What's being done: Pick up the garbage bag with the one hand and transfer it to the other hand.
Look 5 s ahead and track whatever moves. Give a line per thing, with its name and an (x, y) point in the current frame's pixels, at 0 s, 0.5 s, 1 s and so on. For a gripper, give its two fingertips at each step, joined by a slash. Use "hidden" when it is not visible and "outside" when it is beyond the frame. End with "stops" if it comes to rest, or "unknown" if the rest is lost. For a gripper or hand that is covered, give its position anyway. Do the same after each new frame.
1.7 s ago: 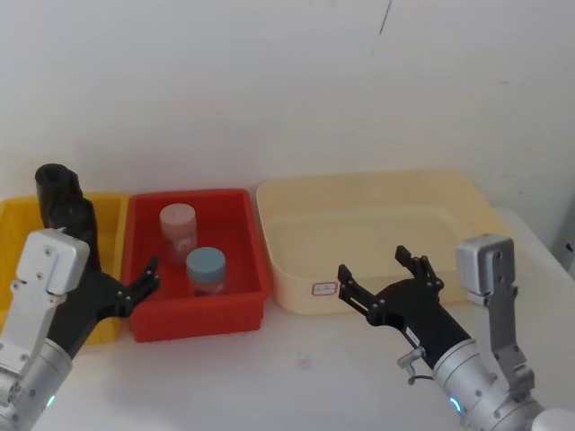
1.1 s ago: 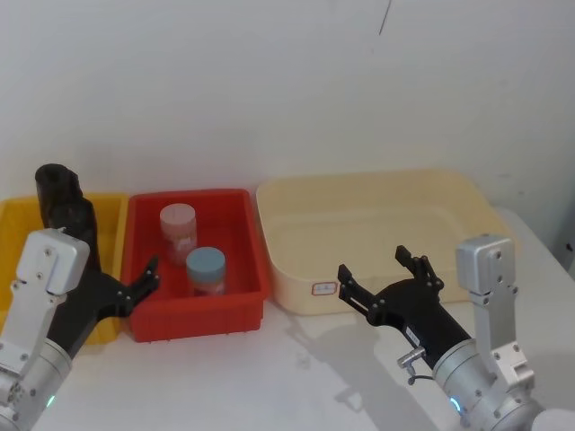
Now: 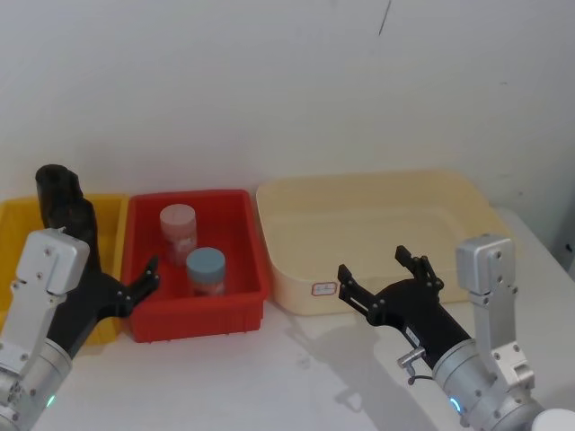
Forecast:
black garbage bag roll: (79, 254) (79, 254) (79, 254) (79, 254) (79, 254) (79, 254) (79, 254) (78, 254) (78, 236) (81, 192) (106, 174)
robot's left gripper: (98, 230)/(160, 257) (82, 238)/(145, 264) (36, 249)/(103, 273) (29, 234)/(95, 255) (42, 231)/(104, 246) (46, 224)/(108, 237) (57, 221)/(112, 231) (72, 221)/(105, 227) (72, 212)/(103, 218) (72, 157)/(105, 164) (103, 125)/(135, 136)
robot's right gripper: (342, 265)/(397, 245) (342, 265)/(397, 245) (342, 265)/(397, 245) (342, 265)/(397, 245) (342, 264)/(397, 245) (342, 265)/(397, 245) (342, 265)/(397, 245) (342, 265)/(397, 245) (331, 247)/(387, 225) (296, 212)/(348, 183) (256, 204)/(301, 167)

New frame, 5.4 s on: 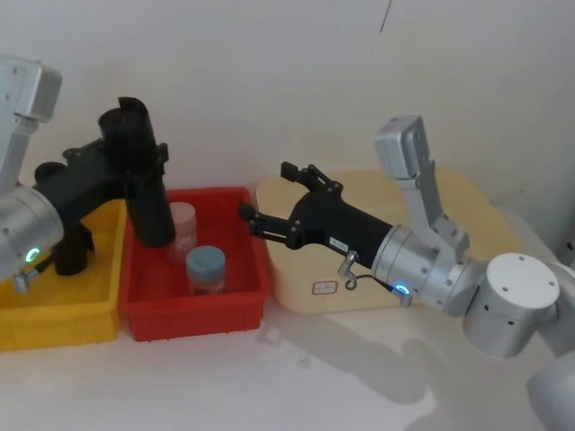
black garbage bag roll: (139, 174) (161, 166) (170, 164) (176, 163) (179, 164) (179, 169) (185, 170) (194, 168) (198, 168) (201, 166) (205, 163)
robot's left gripper: (140, 135)/(170, 147) (166, 128)/(194, 141) (176, 123)/(204, 136) (183, 127)/(210, 138) (179, 122)/(207, 132) (179, 130)/(206, 138) (181, 135)/(209, 142) (191, 130)/(219, 137) (197, 130)/(224, 136) (198, 130)/(225, 137) (189, 128)/(236, 139)
robot's right gripper: (238, 202)/(280, 163) (220, 222)/(258, 180) (212, 233)/(249, 191) (201, 230)/(237, 189) (181, 237)/(217, 196) (182, 220)/(219, 183) (177, 218)/(215, 182) (170, 225)/(207, 189) (174, 219)/(197, 197) (176, 217)/(194, 201) (181, 211)/(199, 194)

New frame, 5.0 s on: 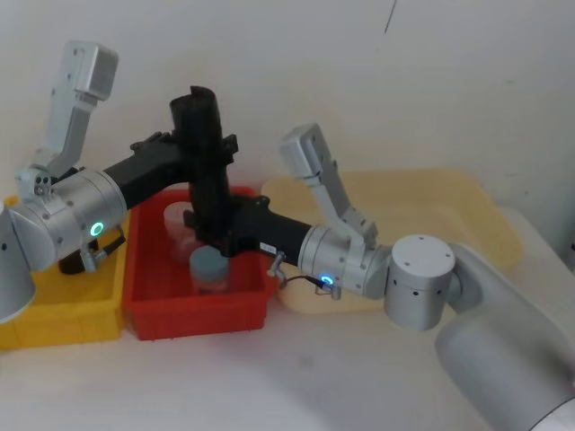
black garbage bag roll: (205, 163) (231, 145) (270, 136) (299, 187) (324, 227) (334, 224) stops
robot's left gripper: (189, 128)/(236, 139) (168, 124)/(220, 131) (139, 123)/(192, 126) (99, 134)/(155, 135) (60, 153)/(120, 151) (45, 160)/(107, 158) (40, 163)/(103, 161) stops
robot's right gripper: (181, 211)/(199, 194) (214, 187)/(232, 173) (255, 176)/(273, 164) (292, 184)/(310, 171) (308, 193)/(337, 172) (308, 199)/(347, 171) (283, 208)/(319, 176) (234, 228)/(263, 191) (191, 251)/(217, 212) (181, 265)/(205, 225) (181, 272)/(203, 232)

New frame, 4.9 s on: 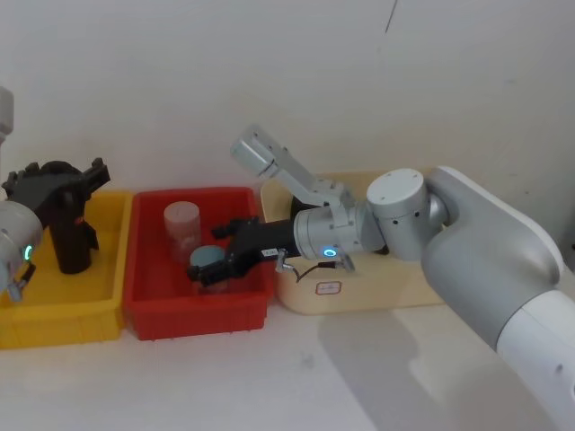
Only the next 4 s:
jar with blue lid: (208, 275) (208, 275) (212, 251) (216, 228) (255, 176) (296, 251) (308, 256) stops
robot's left gripper: (38, 163)/(101, 161) (38, 163)/(101, 161) (38, 163)/(101, 161) (38, 163)/(101, 161) (38, 163)/(101, 161) (38, 163)/(101, 161) (55, 160)/(116, 161) (88, 166)/(145, 169) (99, 168)/(155, 172)
robot's right gripper: (180, 271)/(203, 230) (182, 273)/(200, 237) (185, 261)/(199, 234) (192, 213)/(208, 188) (242, 156)/(261, 135) (287, 170)/(314, 144) (298, 168)/(335, 137) (278, 184)/(324, 154) (275, 189)/(325, 161)

